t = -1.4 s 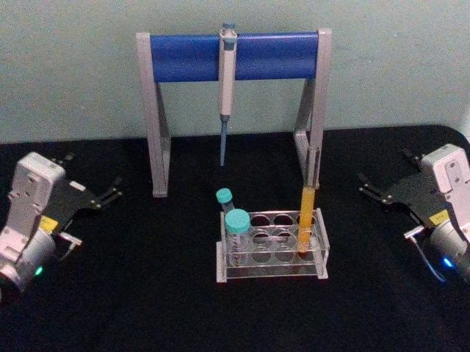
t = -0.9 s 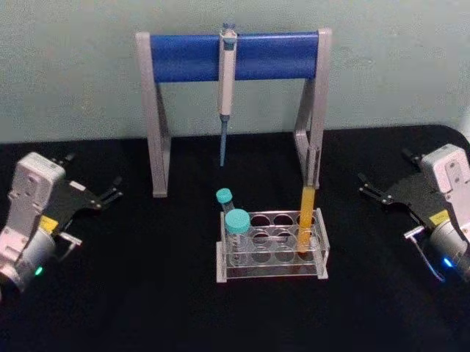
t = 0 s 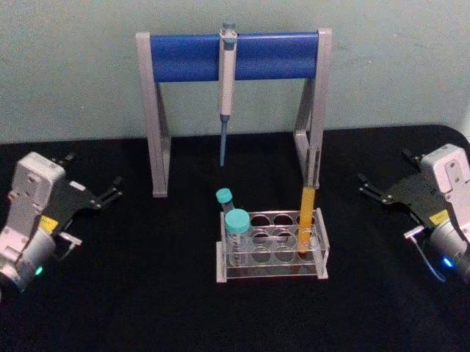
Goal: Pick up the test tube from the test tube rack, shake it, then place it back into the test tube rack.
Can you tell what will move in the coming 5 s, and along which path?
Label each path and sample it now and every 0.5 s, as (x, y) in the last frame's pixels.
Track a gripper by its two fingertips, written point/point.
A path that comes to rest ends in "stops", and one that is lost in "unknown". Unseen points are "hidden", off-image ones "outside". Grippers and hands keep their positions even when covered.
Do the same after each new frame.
robot's right gripper: (365, 179)/(407, 156) (365, 179)/(407, 156) (365, 179)/(407, 156) (365, 179)/(407, 156) (357, 190)/(398, 167) (337, 206)/(373, 184) (319, 200)/(350, 179) (302, 196)/(329, 174) (291, 200)/(317, 177) (291, 199)/(316, 176) (295, 194)/(311, 180)

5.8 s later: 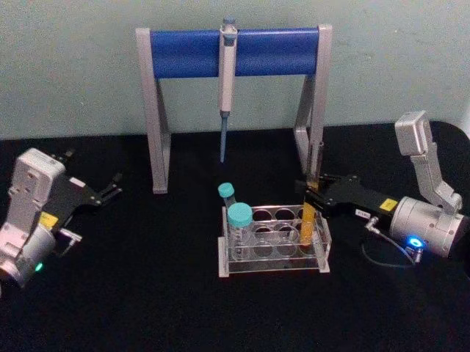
test tube with orange liquid: (311, 194) (309, 187) (306, 181) (308, 159) (303, 138) (298, 128) (294, 141) (288, 162) (298, 156) (309, 150) (305, 156)
robot's right gripper: (301, 190)/(307, 184) (295, 191)/(302, 184) (295, 181)/(302, 173) (297, 159)/(305, 152) (291, 133)/(299, 126) (280, 127)/(287, 119) (303, 134)/(311, 127) (275, 157)/(282, 149) (289, 127)/(297, 121) (303, 131)/(311, 125) (294, 154)/(302, 147)

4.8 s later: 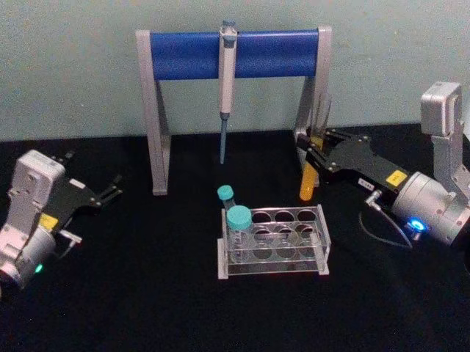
test tube with orange liquid: (315, 147) (298, 149) (293, 136) (305, 135) (310, 148) (286, 152) (289, 137) (297, 138) (299, 139) (299, 141) (300, 143)
robot's right gripper: (303, 143)/(312, 137) (275, 154)/(282, 147) (283, 132)/(291, 125) (293, 132)/(302, 126) (303, 147)/(312, 141) (270, 151)/(277, 144) (281, 131)/(289, 125) (288, 132)/(296, 126) stops

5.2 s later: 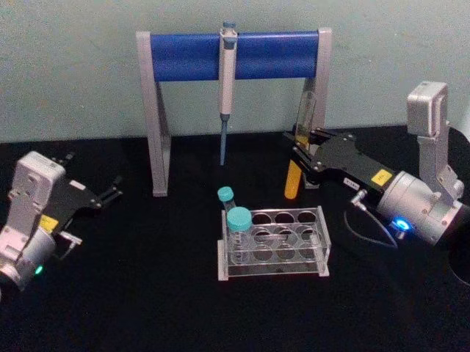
test tube with orange liquid: (300, 144) (307, 154) (314, 164) (316, 168) (315, 174) (312, 184) (311, 191) (311, 198) (310, 199) stops
robot's right gripper: (288, 140)/(296, 133) (297, 159)/(305, 152) (303, 162)/(312, 156) (305, 165)/(314, 159) (304, 170)/(313, 164) (302, 179)/(310, 174) (301, 188)/(309, 182) (300, 193)/(308, 187) (300, 194)/(308, 188) (293, 196)/(312, 183) (287, 202)/(319, 178)

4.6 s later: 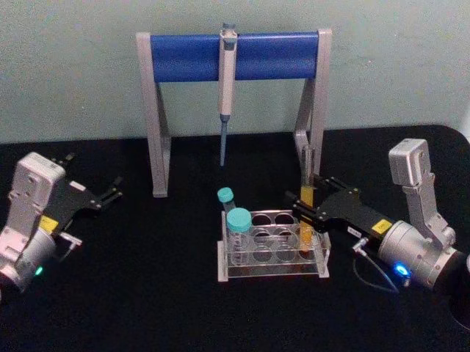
robot's right gripper: (291, 198)/(314, 181) (287, 202)/(319, 178) (297, 210)/(330, 184) (338, 204)/(378, 184) (347, 206)/(388, 192) (336, 219)/(375, 203) stops

